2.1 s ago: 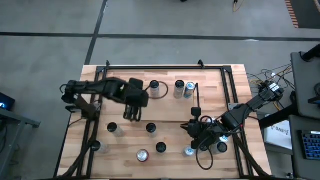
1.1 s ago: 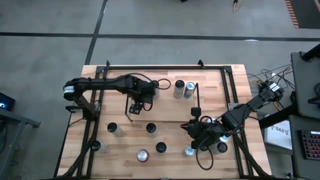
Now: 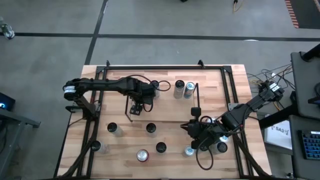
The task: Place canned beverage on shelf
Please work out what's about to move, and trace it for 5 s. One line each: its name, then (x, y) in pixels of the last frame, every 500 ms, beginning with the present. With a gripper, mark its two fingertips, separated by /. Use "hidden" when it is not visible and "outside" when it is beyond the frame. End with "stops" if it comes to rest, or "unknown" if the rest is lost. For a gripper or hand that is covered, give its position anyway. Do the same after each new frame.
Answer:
robot's left gripper: (144, 98)/(141, 107) (142, 95)/(139, 107) (143, 90)/(141, 101) (146, 95)/(146, 100) (144, 103)/(145, 104) (135, 96)/(136, 98) stops
robot's right gripper: (181, 126)/(181, 126) (181, 126)/(181, 126) (179, 124)/(179, 124) (173, 114)/(173, 114) (162, 106)/(162, 106) (149, 101)/(149, 101) (145, 103)/(145, 103) (147, 100)/(147, 99) (143, 101)/(144, 101) (142, 106)/(142, 106) (145, 104)/(145, 103)

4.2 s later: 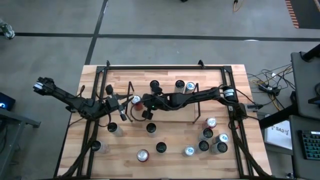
robot's left gripper: (133, 95)/(134, 97) (133, 95)/(134, 97) (133, 96)/(134, 97) (134, 96)/(135, 98) (134, 96)/(135, 97) (134, 96)/(135, 97) (134, 96)/(135, 97) (134, 96)/(135, 97) (142, 113)/(143, 115) (150, 128)/(150, 130) (151, 128)/(150, 133)
robot's right gripper: (144, 101)/(144, 100) (141, 106)/(142, 105) (146, 101)/(146, 100) (141, 102)/(141, 102) (139, 106)/(139, 106) (139, 104)/(139, 103) (138, 103)/(138, 102) (144, 104)/(145, 103) (167, 117)/(167, 117) (185, 136)/(185, 136) (192, 142)/(192, 142)

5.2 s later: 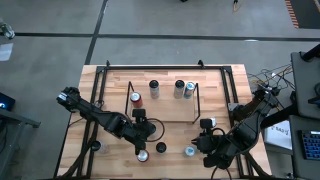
silver can with black top: (151, 130) (151, 130) (151, 130) (151, 130) (151, 130) (152, 129) (156, 120) (166, 106) (173, 101) (177, 102) (178, 103)
robot's left gripper: (151, 124)/(152, 133) (152, 122)/(152, 134) (152, 121)/(152, 133) (152, 122)/(151, 135) (151, 124)/(151, 133) (153, 122)/(152, 132) (158, 113)/(157, 122) (164, 97)/(165, 106) (172, 94)/(173, 103) (176, 96)/(176, 105) (178, 98)/(179, 106)
robot's right gripper: (192, 142)/(192, 141) (192, 140)/(192, 139) (192, 139)/(192, 139) (191, 139)/(191, 138) (191, 137)/(191, 137) (190, 136)/(190, 136) (191, 136)/(191, 136) (195, 132)/(195, 131) stops

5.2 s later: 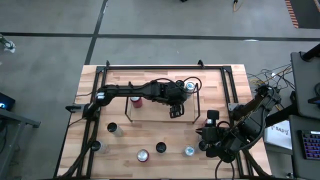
robot's left gripper: (177, 98)/(179, 106) (177, 99)/(179, 107) (176, 99)/(178, 107) (177, 99)/(179, 108) (177, 97)/(179, 108) (177, 93)/(178, 105) (176, 104)/(176, 113) (173, 113)/(173, 119) (163, 109)/(163, 116) (149, 104)/(150, 111) (144, 102)/(145, 109)
robot's right gripper: (196, 131)/(196, 130) (196, 131)/(196, 130) (196, 131)/(196, 130) (196, 131)/(196, 130) (196, 131)/(196, 130) (194, 128)/(194, 128) (190, 129)/(190, 128) (189, 128)/(189, 128) (181, 117)/(181, 116) (178, 112)/(178, 112) (177, 108)/(177, 107)

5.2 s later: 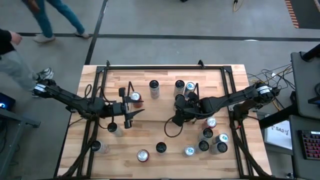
robot's left gripper: (144, 102)/(145, 109) (144, 102)/(145, 108) (144, 102)/(145, 108) (144, 101)/(145, 108) (144, 101)/(145, 108) (144, 101)/(145, 107) (144, 100)/(145, 107) (154, 109)/(155, 116) (170, 117)/(170, 123) stops
robot's right gripper: (177, 107)/(177, 106) (177, 104)/(177, 104) (178, 106)/(178, 105) (179, 105)/(179, 105) (181, 103)/(182, 102) (181, 107)/(181, 107) (179, 118)/(179, 118) (186, 131)/(186, 131) (194, 146)/(194, 146) (195, 148)/(195, 146) (194, 156)/(193, 146)

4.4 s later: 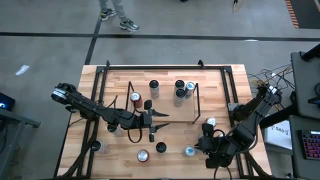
light blue and silver can: (189, 152) (189, 152) (189, 152) (188, 152) (188, 152) (188, 151) (187, 150) hidden hidden (180, 129) hidden
robot's right gripper: (195, 147)/(195, 146) (194, 154)/(193, 145) (191, 155)/(190, 142) (191, 155)/(190, 143) (191, 156)/(189, 144) (191, 158)/(189, 146) (191, 152)/(189, 141) (188, 148)/(187, 139) (188, 148)/(187, 140) (184, 140)/(183, 131) (179, 122)/(179, 114)

